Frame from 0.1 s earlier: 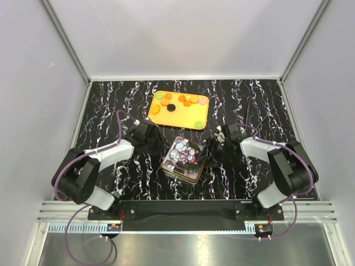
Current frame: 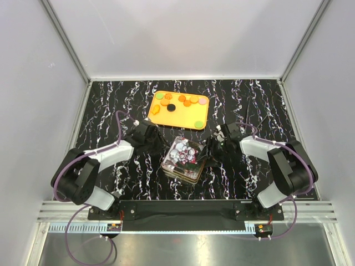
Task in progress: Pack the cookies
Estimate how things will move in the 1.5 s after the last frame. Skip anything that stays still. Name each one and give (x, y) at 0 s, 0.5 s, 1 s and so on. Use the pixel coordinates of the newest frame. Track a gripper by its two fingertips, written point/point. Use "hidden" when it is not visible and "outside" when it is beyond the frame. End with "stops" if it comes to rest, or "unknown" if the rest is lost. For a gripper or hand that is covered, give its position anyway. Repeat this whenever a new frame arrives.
snowman tin lid: (185, 158) (187, 155) (189, 152) (190, 151)
gold cookie tin: (184, 162) (186, 159) (189, 156) (190, 155)
robot's left gripper: (164, 151)/(170, 148) (158, 163)/(166, 159) (145, 133)/(159, 131) (133, 127)/(149, 126)
robot's right gripper: (197, 160)/(203, 165) (201, 150)/(211, 153) (207, 130)/(222, 134) (220, 122)/(237, 125)

